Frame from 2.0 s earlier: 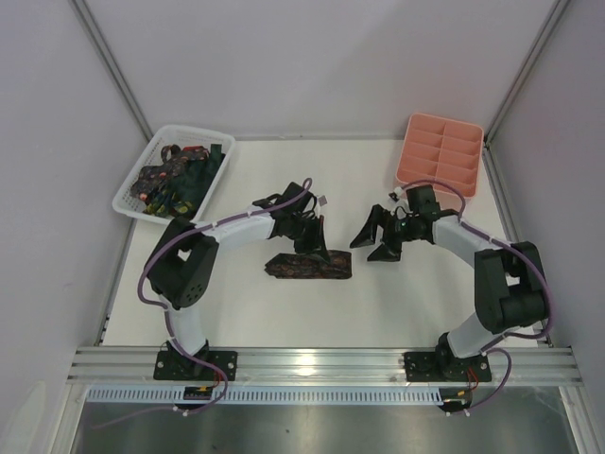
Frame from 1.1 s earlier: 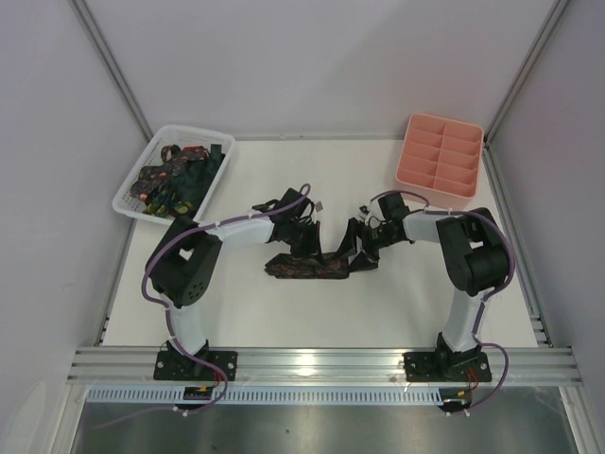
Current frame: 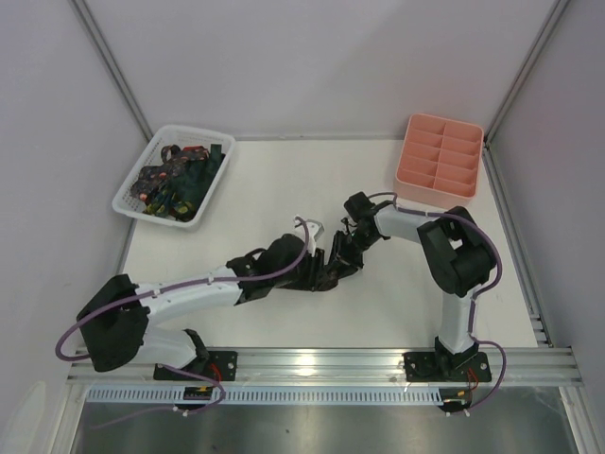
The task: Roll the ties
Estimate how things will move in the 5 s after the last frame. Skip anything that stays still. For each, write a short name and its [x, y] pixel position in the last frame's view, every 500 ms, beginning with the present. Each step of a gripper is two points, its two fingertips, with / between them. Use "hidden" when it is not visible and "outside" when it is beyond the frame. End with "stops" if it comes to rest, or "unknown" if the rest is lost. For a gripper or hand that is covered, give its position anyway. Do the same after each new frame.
robot's left gripper: [315, 271]/[326, 276] [318, 277]/[331, 286] [323, 279]/[334, 288] [325, 278]/[330, 281] [326, 277]/[329, 279] [325, 280]/[325, 280] [320, 280]/[320, 280] [317, 278]/[317, 278] [316, 278]/[316, 278] [313, 277]/[316, 278] [303, 257]/[307, 257]
robot's right gripper: [325, 277]/[331, 280] [327, 274]/[333, 278] [327, 273]/[333, 277] [329, 272]/[334, 276] [328, 270]/[334, 274] [318, 262]/[339, 274] [319, 251]/[341, 262] [317, 259]/[339, 267] [313, 263]/[331, 268] [318, 268]/[326, 270] [321, 265]/[327, 267]

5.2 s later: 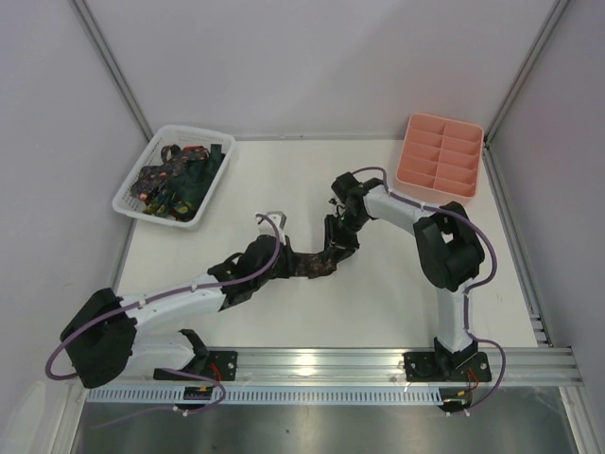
dark patterned tie: [309, 264] [316, 270] [314, 267] [319, 267] [330, 271] [333, 272] [335, 269] [336, 265] [336, 260] [330, 252] [322, 246]
robot's left gripper: [299, 258]/[299, 258] [313, 254]/[313, 254] [310, 265]/[310, 265] [309, 264]/[309, 264] [326, 266]/[326, 266] [348, 269]/[348, 269] [348, 269]/[348, 269] [341, 263]/[341, 263] [332, 260]/[332, 260] [321, 253]/[321, 253] [298, 251]/[298, 251]
robot's right gripper: [324, 263]/[331, 265] [338, 273]/[346, 274] [334, 266]/[341, 269] [340, 265]/[347, 269] [354, 270]/[361, 272] [357, 269]/[365, 271] [352, 269]/[363, 273] [342, 264]/[357, 270] [335, 257]/[350, 263] [326, 248]/[343, 255] [315, 237]/[335, 248]

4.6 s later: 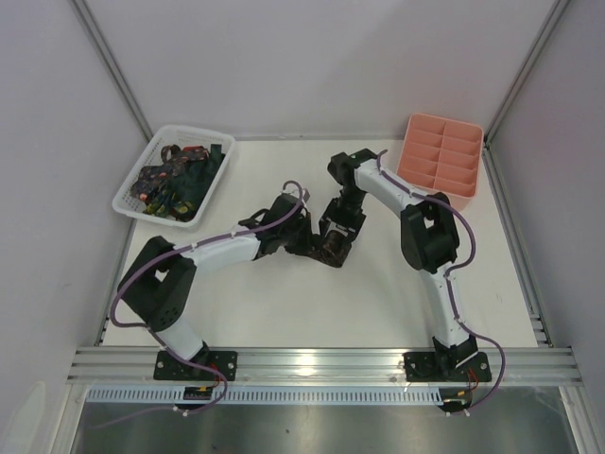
dark patterned tie: [327, 250] [321, 245] [316, 242] [316, 241] [318, 241] [317, 243] [315, 246] stops
robot's left gripper: [317, 248]/[317, 248] [293, 250]/[293, 250] [287, 247]/[287, 247] [287, 254]/[287, 254] [298, 268]/[298, 268] [294, 269]/[294, 269] [301, 252]/[301, 252] [293, 259]/[293, 259] [300, 257]/[300, 257] [282, 239]/[282, 239] [297, 224]/[297, 224]
robot's right gripper: [323, 244]/[340, 252] [310, 234]/[330, 245] [295, 226]/[314, 239] [295, 201]/[315, 214] [339, 195]/[339, 195] [329, 225]/[329, 225] [319, 246]/[319, 246] [334, 232]/[334, 232] [322, 240]/[322, 240] [355, 233]/[366, 235] [340, 267]/[340, 267]

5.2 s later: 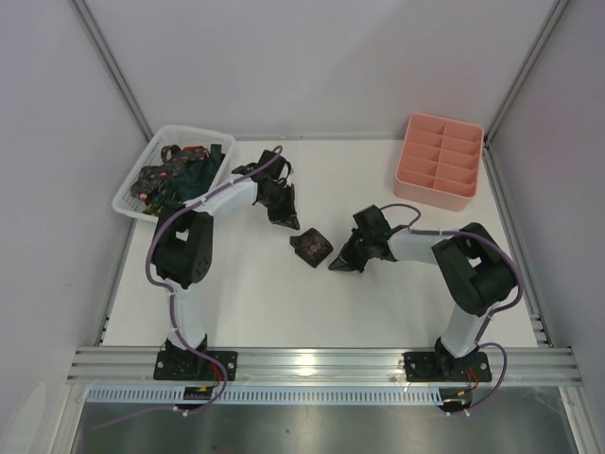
dark patterned tie: [313, 247] [312, 249] [312, 252] [312, 253] [312, 253] [311, 253] [311, 253] [310, 252] [308, 250] [345, 222] [395, 181]
robot's left gripper: [299, 228]/[299, 228] [302, 241]/[302, 241] [296, 240]/[296, 240] [302, 232]/[302, 232] [308, 247]/[308, 247] [306, 246]/[306, 246] [304, 246]/[304, 246] [301, 246]/[301, 246] [301, 246]/[301, 246] [292, 221]/[292, 221] [284, 235]/[284, 235]
robot's right gripper: [332, 267]/[332, 267] [318, 255]/[318, 255] [336, 260]/[347, 267] [332, 263]/[355, 276] [318, 250]/[335, 266] [310, 250]/[326, 267] [305, 247]/[321, 266] [300, 246]/[315, 264] [304, 255]/[308, 260] [332, 241]/[337, 246] [392, 182]/[394, 189]

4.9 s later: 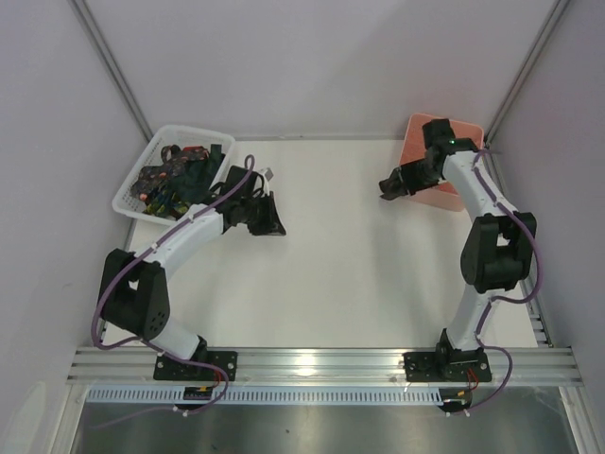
dark patterned tie: [390, 187] [428, 146] [449, 169] [451, 172] [453, 183] [451, 185] [450, 187] [449, 190] [448, 195] [450, 199] [452, 201]
pink compartment tray: [439, 161] [439, 161] [439, 161] [439, 161] [439, 161] [438, 161] [437, 161] [435, 163] [433, 170] [432, 174] [433, 175]
robot's right gripper: [388, 186]/[390, 193] [431, 145]/[432, 153] [448, 162]/[448, 169] [449, 167]/[449, 174] [448, 183]/[448, 190] [442, 190]/[441, 196] [441, 189]/[440, 201] [443, 184]/[442, 200] [441, 187]/[441, 208] [441, 189]/[443, 212] [446, 188]/[449, 212]

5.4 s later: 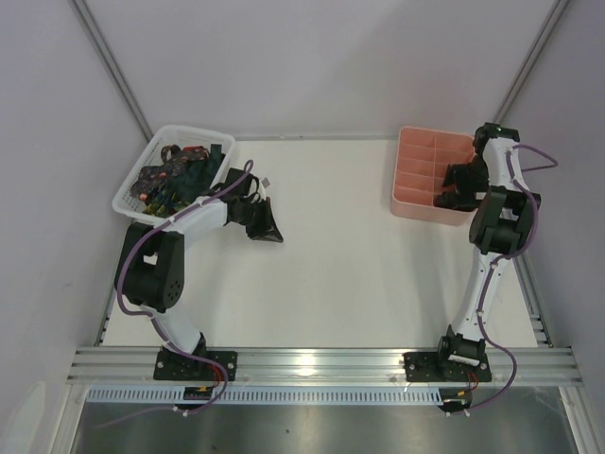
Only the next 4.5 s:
robot's left gripper: [282, 240]/[282, 240] [282, 240]/[282, 240] [283, 239]/[283, 239] [284, 239]/[284, 239] [284, 244]/[285, 243] [283, 245]/[284, 244] [283, 245]/[284, 245] [278, 244]/[286, 241] [270, 258]/[295, 255] [263, 255]/[290, 256]
robot's right gripper: [446, 189]/[451, 213] [447, 199]/[454, 223] [451, 195]/[459, 220] [467, 194]/[467, 194] [485, 207]/[485, 207] [474, 211]/[474, 211] [461, 218]/[461, 218] [480, 201]/[480, 201] [403, 234]/[434, 250] [395, 250]/[423, 266]

